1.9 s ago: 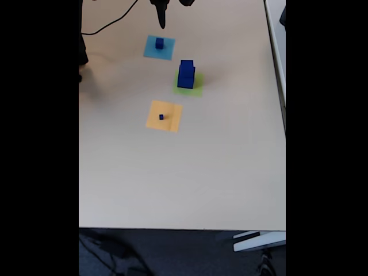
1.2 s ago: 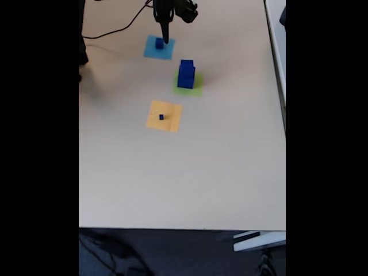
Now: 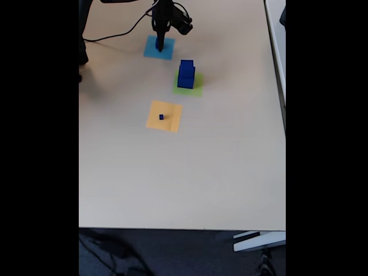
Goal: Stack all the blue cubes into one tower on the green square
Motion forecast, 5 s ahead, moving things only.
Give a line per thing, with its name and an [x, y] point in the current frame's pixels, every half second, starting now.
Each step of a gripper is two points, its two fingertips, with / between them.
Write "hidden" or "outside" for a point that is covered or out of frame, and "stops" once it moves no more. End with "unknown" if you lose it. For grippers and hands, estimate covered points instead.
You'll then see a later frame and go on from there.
small blue cube: [159, 43] [159, 43] [159, 43] [159, 43] [159, 40] [163, 40] [169, 44] [176, 50] [181, 55] [184, 58] [186, 59]
gripper: [162, 37]/[161, 51] [162, 40]/[161, 52] [161, 42]/[161, 50] [162, 43]/[161, 46] [159, 42]/[159, 46] [166, 34]/[166, 39] [170, 47]/[171, 51] [177, 50]/[177, 54] [185, 54]/[185, 59] [187, 56]/[187, 60] [188, 58]/[189, 62]

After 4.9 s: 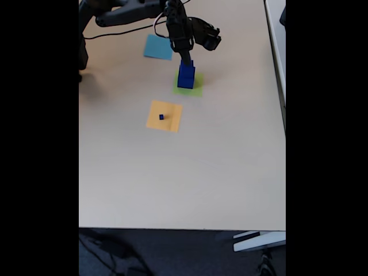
gripper: [188, 58]/[188, 62] [190, 59]/[190, 63] [190, 59]/[190, 64] [189, 60]/[189, 64] [188, 60]/[188, 65] [188, 61]/[188, 66] [189, 62]/[189, 68] [189, 62]/[190, 72] [196, 53]/[199, 64] [195, 32]/[201, 43] [170, 65]/[173, 77]

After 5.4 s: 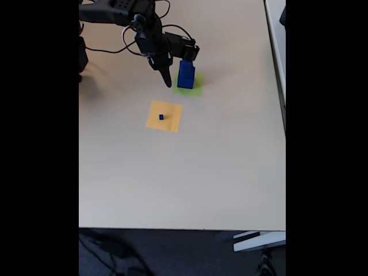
gripper: [167, 75]/[170, 85] [161, 82]/[162, 91] [158, 82]/[159, 90] [161, 86]/[162, 93] [157, 91]/[157, 96] [155, 94]/[155, 99] [152, 96]/[150, 101] [151, 108]/[149, 112] [158, 115]/[155, 120] [160, 116]/[158, 121] [160, 115]/[159, 118]

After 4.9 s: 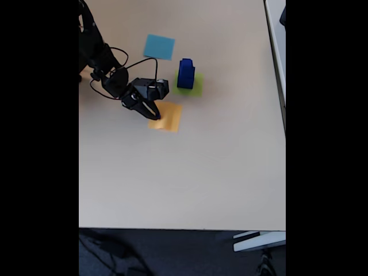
tiny blue cube: [158, 117] [159, 112] [160, 108] [165, 89] [173, 69] [181, 61] [185, 56] [188, 55] [187, 57] stops
gripper: [161, 115]/[159, 118] [161, 115]/[160, 116] [163, 110]/[162, 111] [163, 90]/[163, 91] [178, 67]/[177, 68] [185, 61]/[185, 63] [188, 55]/[188, 56] [190, 55]/[190, 56] [188, 58]/[188, 60] stops

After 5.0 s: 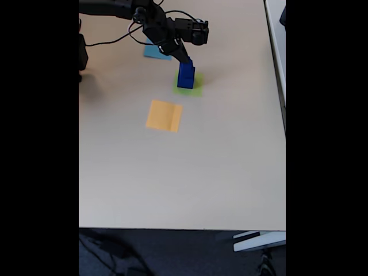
gripper: [189, 59]/[189, 61] [189, 59]/[189, 61] [190, 57]/[190, 59] [190, 58]/[190, 59] [189, 58]/[189, 60] [190, 57]/[191, 61] [195, 54]/[196, 57] [206, 45]/[207, 48] [216, 28]/[218, 31] [211, 32]/[212, 37] [213, 27]/[218, 43]

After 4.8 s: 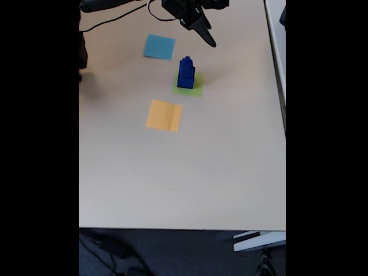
gripper: [212, 29]/[217, 46] [203, 33]/[208, 51] [198, 42]/[202, 61] [189, 48]/[192, 67] [190, 50]/[192, 69] [190, 48]/[191, 63] [187, 50]/[188, 65] [186, 54]/[187, 69] [187, 54]/[188, 69] [186, 55]/[187, 69] [186, 57]/[187, 70]

